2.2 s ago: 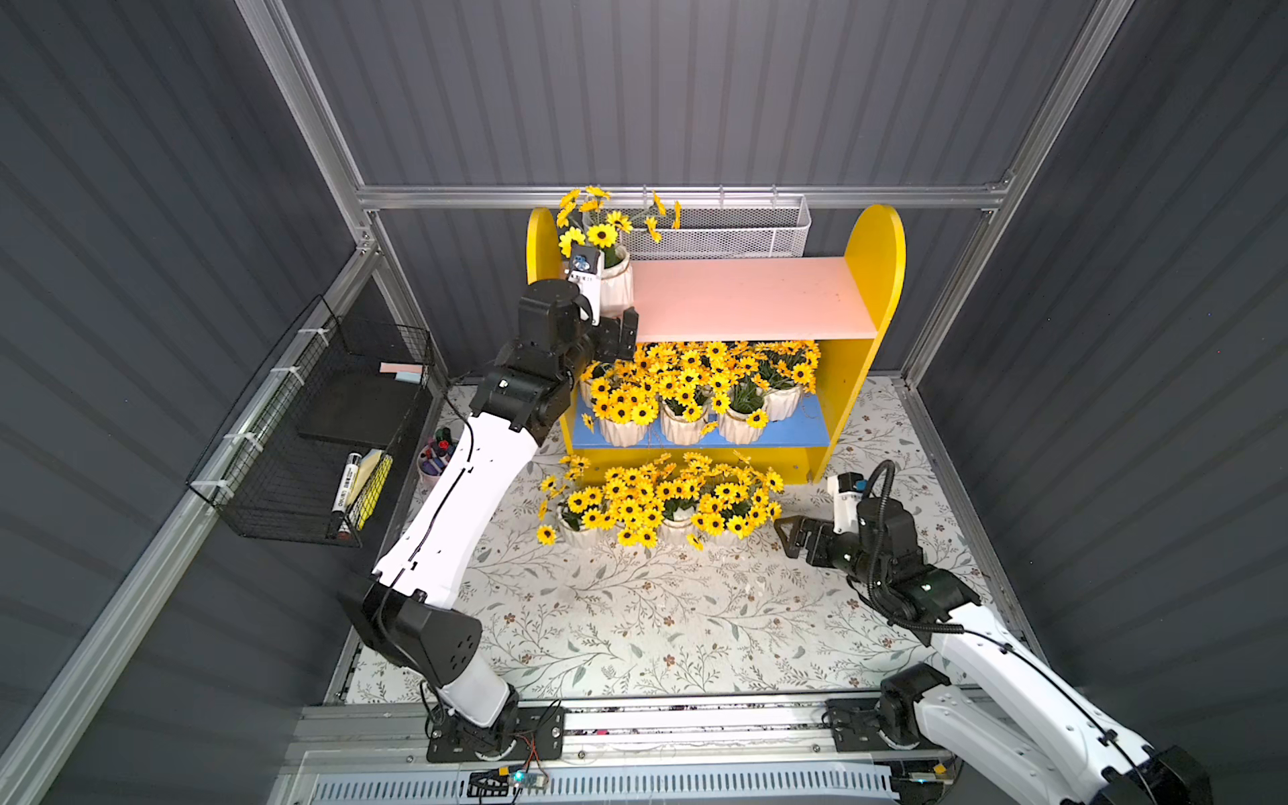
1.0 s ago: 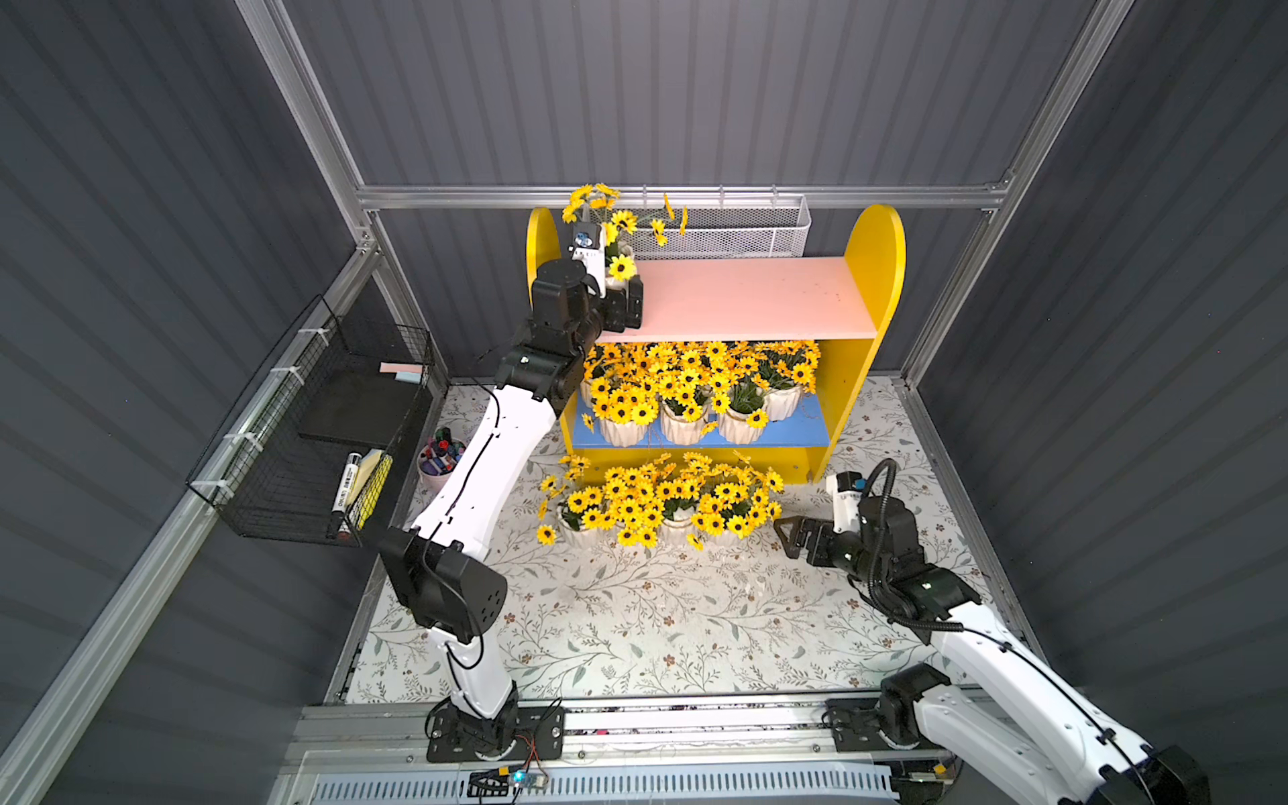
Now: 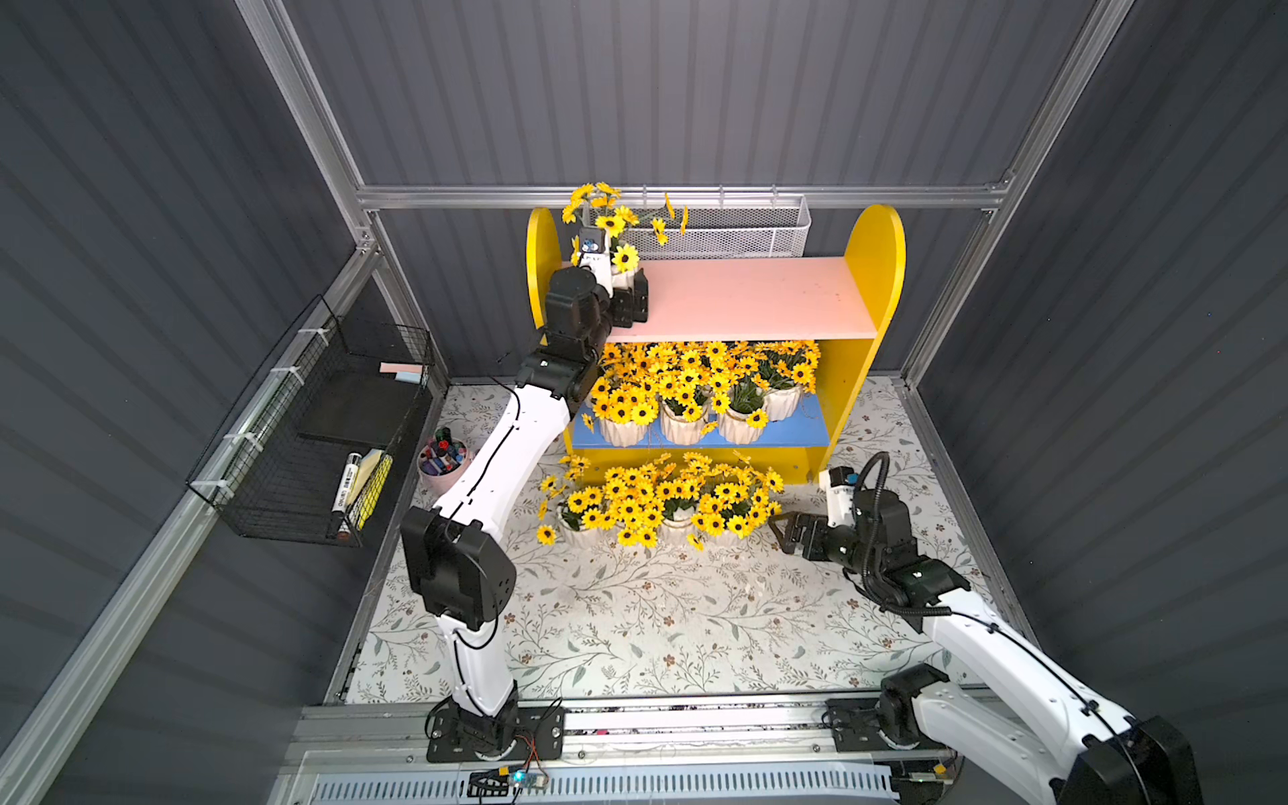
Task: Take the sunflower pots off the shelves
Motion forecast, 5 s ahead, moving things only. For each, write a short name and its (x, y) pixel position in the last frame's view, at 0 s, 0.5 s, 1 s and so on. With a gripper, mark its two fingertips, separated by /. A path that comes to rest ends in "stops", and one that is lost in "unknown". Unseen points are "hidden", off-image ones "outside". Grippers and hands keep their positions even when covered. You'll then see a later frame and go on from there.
sunflower pot: (620, 246) (622, 246) (638, 254) (693, 303) (749, 353) (801, 494) (812, 551) (810, 558) (810, 554) (808, 537) (805, 520)
robot's left gripper: (581, 267)/(639, 272) (585, 266)/(640, 272) (605, 269)/(658, 284) (652, 284)/(704, 310) (707, 343)/(757, 382) (772, 489)/(810, 539) (781, 539)/(818, 582) (786, 548)/(822, 589) (788, 542)/(826, 579) (781, 523)/(823, 552) (775, 508)/(818, 533)
robot's right gripper: (770, 517)/(808, 520) (771, 516)/(809, 519) (786, 494)/(826, 501) (814, 481)/(854, 495) (857, 480)/(891, 505) (892, 483)/(915, 517) (896, 478)/(915, 512) (890, 477)/(905, 508) stops

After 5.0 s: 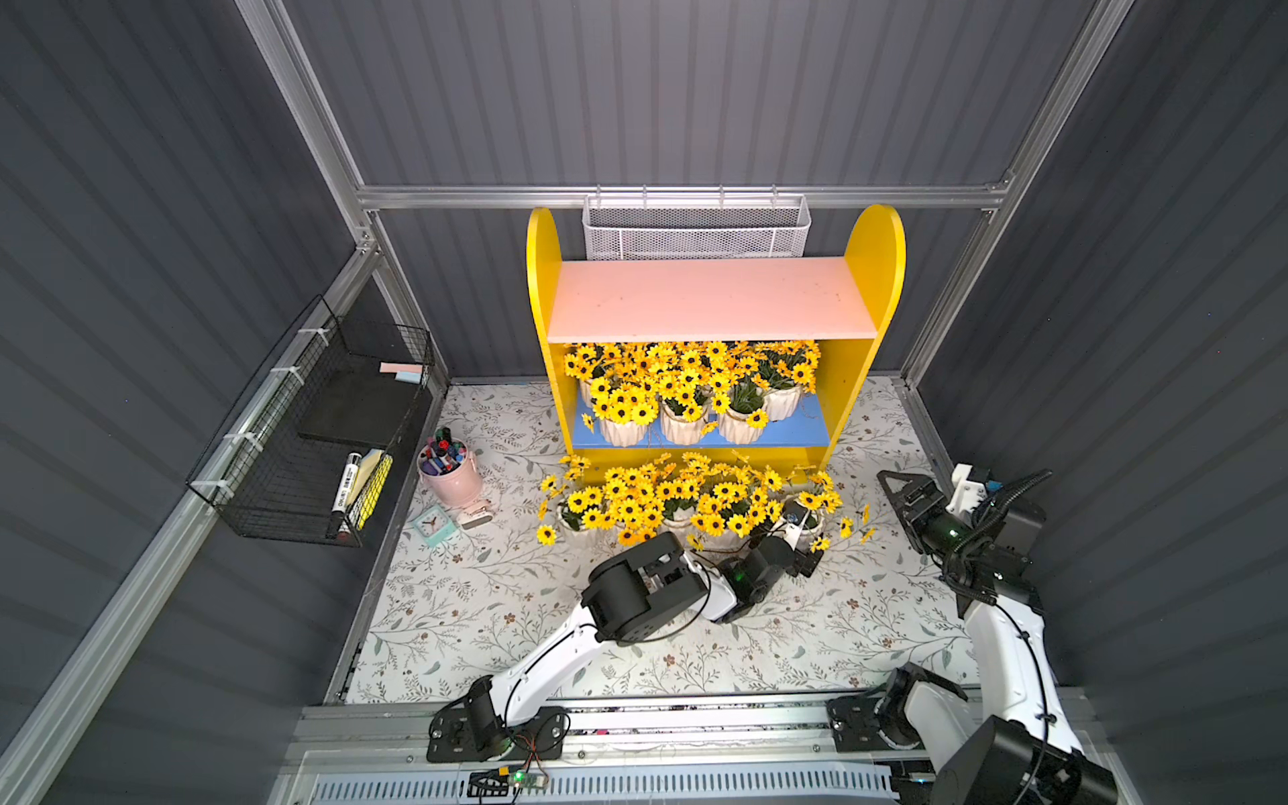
sunflower pot: (805, 519) (807, 519) (805, 515) (805, 515) (805, 515) (805, 515) (805, 515) (804, 514) (801, 511) (785, 499) (785, 499)
robot's left gripper: (775, 507)/(818, 533) (777, 515)/(817, 546) (779, 506)/(819, 541) (782, 500)/(821, 537) (781, 497)/(821, 538) (781, 447)/(830, 495) (676, 426)/(729, 466) (651, 438)/(703, 477) (638, 446)/(687, 484) (634, 445)/(684, 484) (606, 437)/(661, 464)
robot's right gripper: (881, 475)/(897, 504) (878, 476)/(895, 505) (877, 476)/(893, 505) (876, 477)/(892, 505) (869, 482)/(885, 512) (836, 509)/(856, 532) (834, 514)/(858, 527) (801, 571)/(823, 583) (806, 540)/(829, 548) (789, 525)/(812, 531) (792, 506)/(826, 509)

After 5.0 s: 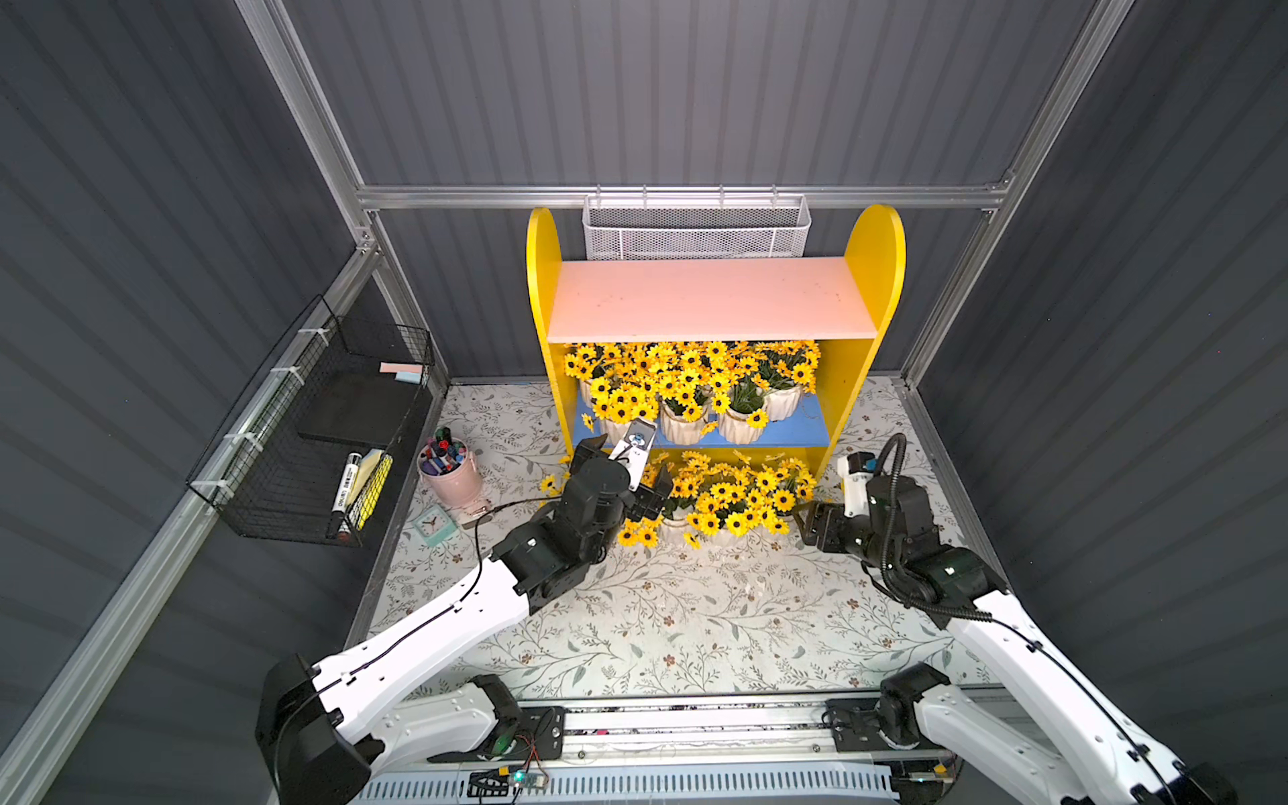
robot's right gripper: (792, 506)/(826, 509) (745, 446)/(790, 438) (728, 416)/(772, 409) (723, 405)/(767, 398) (719, 396)/(763, 391) (718, 400)/(762, 395) (719, 400)/(761, 394) (717, 401)/(758, 393) (715, 408)/(753, 398) stops

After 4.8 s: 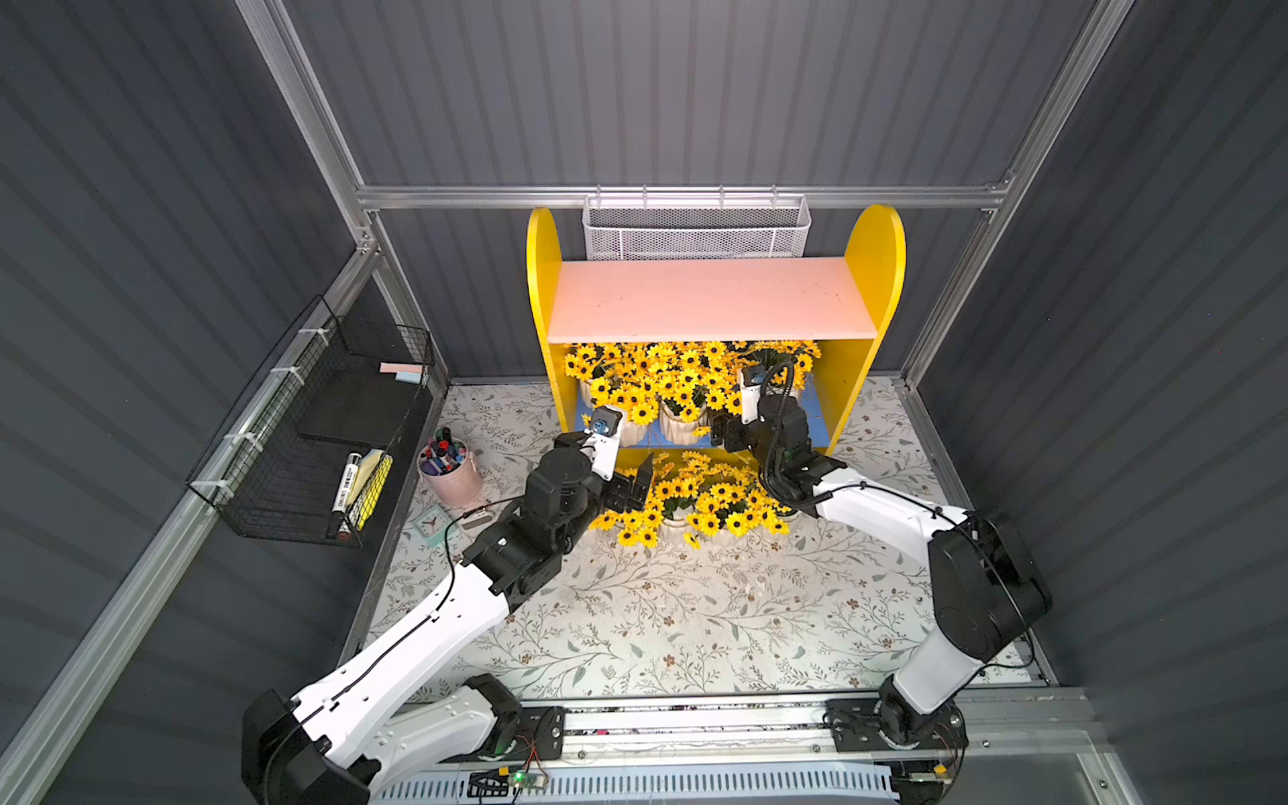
sunflower pot: (745, 398) (745, 400) (747, 402) (755, 408) (767, 418) (794, 433) (860, 460) (915, 499) (903, 506) (891, 513) (879, 520)
robot's left gripper: (595, 432)/(651, 456) (595, 432)/(651, 455) (595, 432)/(651, 455) (597, 432)/(653, 457) (601, 433)/(656, 459) (608, 436)/(661, 462) (624, 440)/(676, 471) stops
robot's right gripper: (711, 406)/(754, 397) (711, 412)/(754, 404) (711, 414)/(754, 406) (720, 424)/(764, 414) (728, 430)/(772, 419) (745, 444)/(792, 433) (812, 465)/(866, 468) (867, 493)/(915, 517) (856, 487)/(899, 513) (853, 494)/(892, 525) (839, 513)/(879, 546)

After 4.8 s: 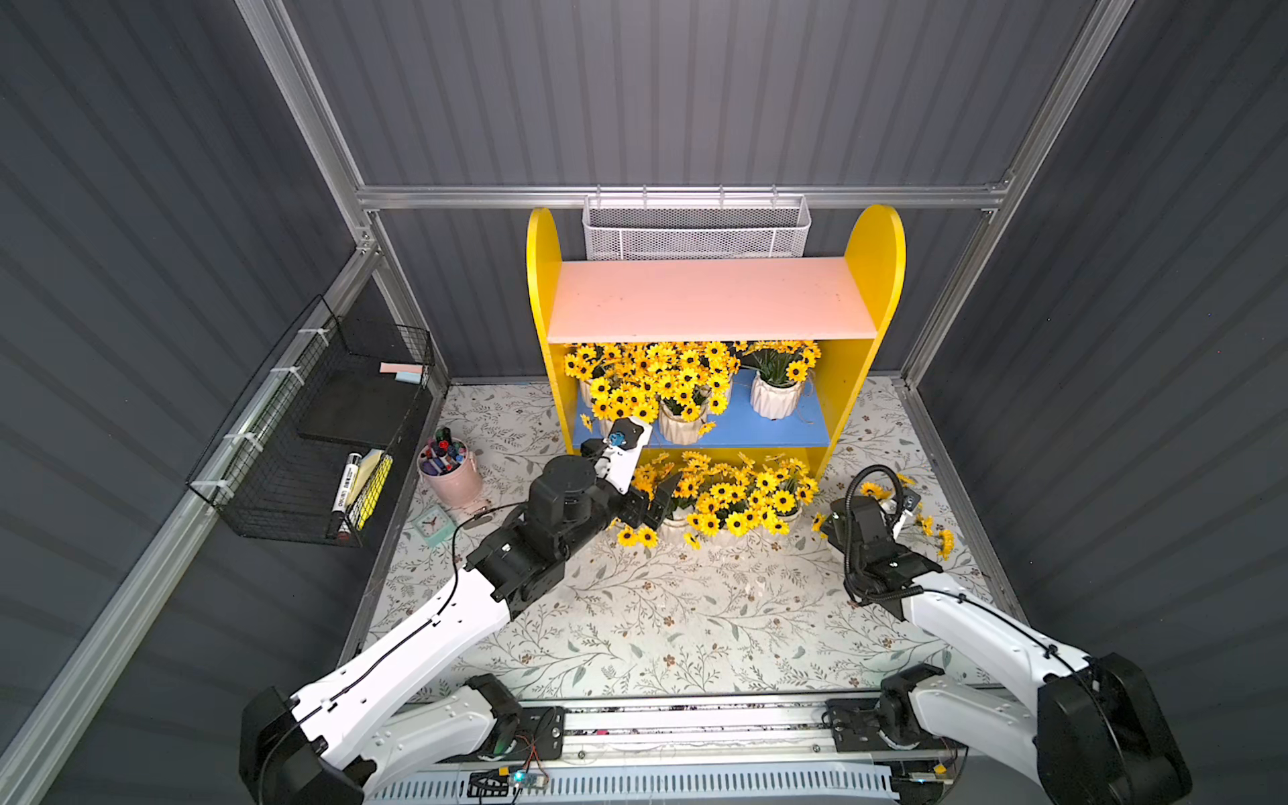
sunflower pot: (883, 517) (873, 525) (865, 528) (860, 519) (859, 514) (855, 511) (853, 509) (853, 509) (852, 508) (846, 504) (837, 496)
robot's right gripper: (844, 509)/(884, 540) (845, 522)/(883, 557) (838, 520)/(876, 553) (829, 507)/(868, 537) (822, 503)/(864, 534) (827, 501)/(873, 529) (868, 523)/(897, 545) (899, 568)/(899, 568) (880, 558)/(880, 558) (860, 530)/(860, 530) (849, 515)/(853, 518)

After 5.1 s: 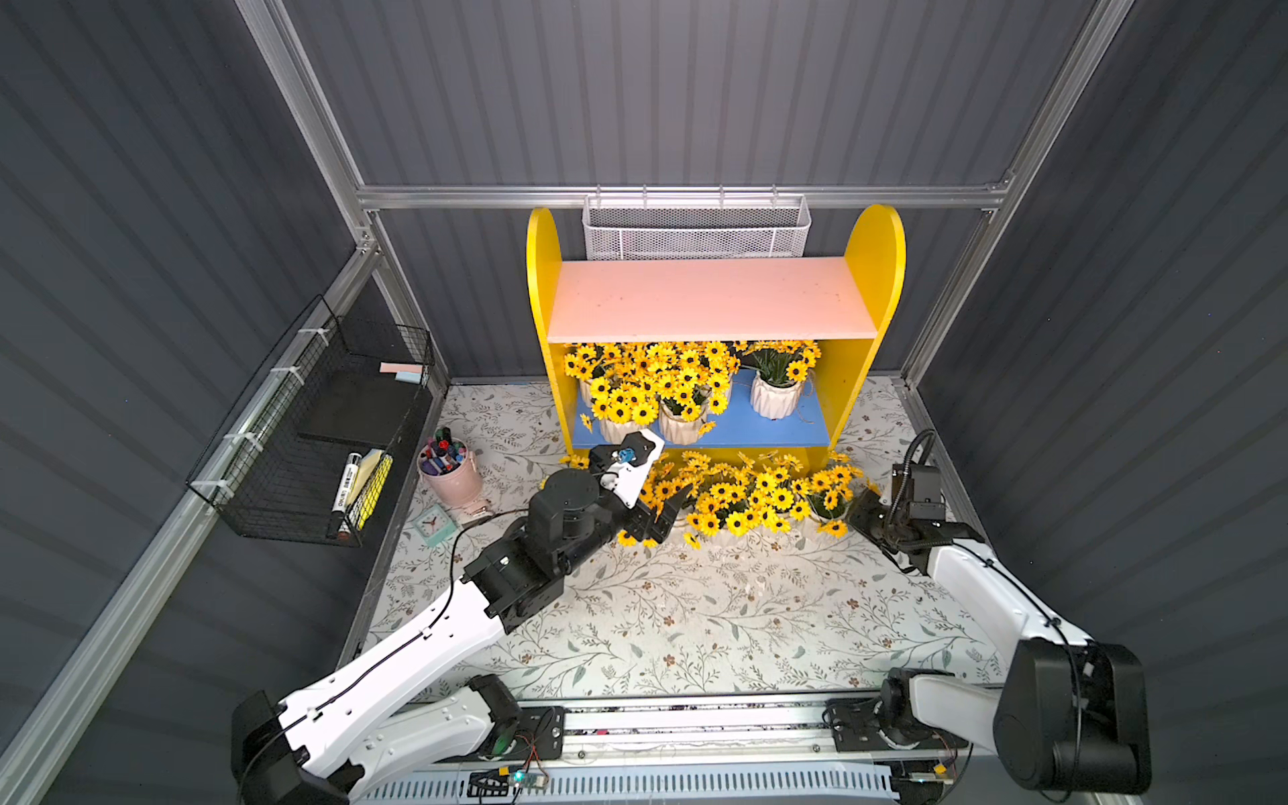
robot's left gripper: (640, 447)/(690, 487) (626, 443)/(678, 479) (597, 439)/(653, 466) (550, 429)/(605, 440) stops
robot's right gripper: (850, 507)/(857, 512) (858, 508)/(884, 524) (779, 464)/(814, 463) (705, 439)/(745, 428) (673, 432)/(713, 415) (666, 412)/(707, 397) (660, 404)/(701, 391) (659, 401)/(698, 389) (659, 403)/(699, 390) (663, 407)/(704, 395) (669, 413)/(709, 400)

